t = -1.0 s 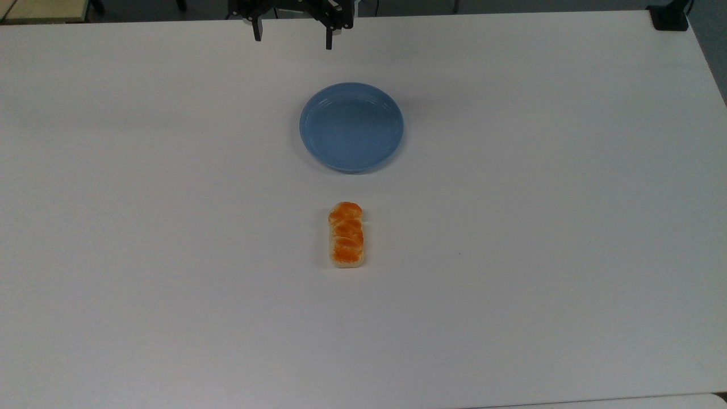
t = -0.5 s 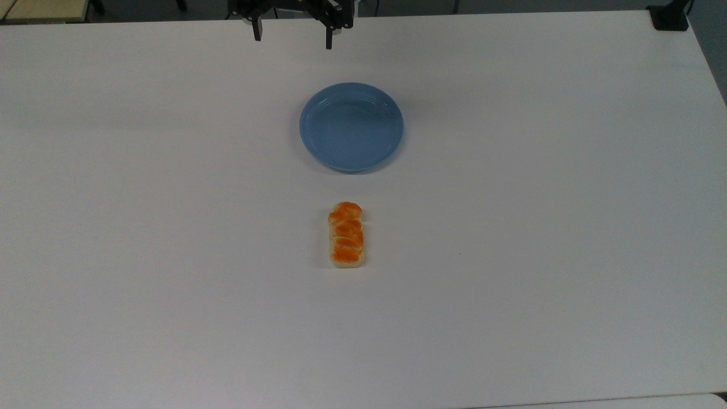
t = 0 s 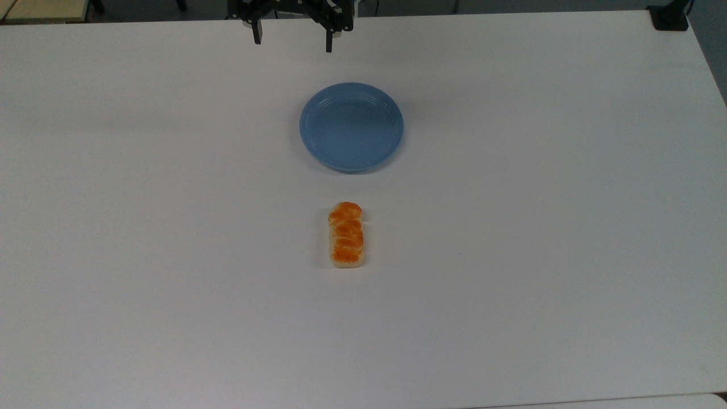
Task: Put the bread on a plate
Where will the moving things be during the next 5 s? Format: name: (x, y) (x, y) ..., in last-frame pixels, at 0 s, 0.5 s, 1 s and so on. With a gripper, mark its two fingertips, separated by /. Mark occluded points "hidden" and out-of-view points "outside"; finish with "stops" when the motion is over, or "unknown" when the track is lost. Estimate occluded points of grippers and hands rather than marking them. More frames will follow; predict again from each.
golden bread roll: (346, 235) (346, 235) (346, 235) (346, 235) (346, 235) (345, 224) (342, 182) (343, 135) (348, 120) stops
gripper: (262, 42)/(325, 49) (268, 81)/(330, 87) (292, 157)/(349, 160) (310, 214)/(363, 215) (320, 242)/(369, 244) (338, 248)/(355, 249) (335, 212)/(352, 214) (329, 137)/(349, 137) (339, 132)/(362, 130) (334, 136)/(367, 134) (324, 122)/(372, 120)

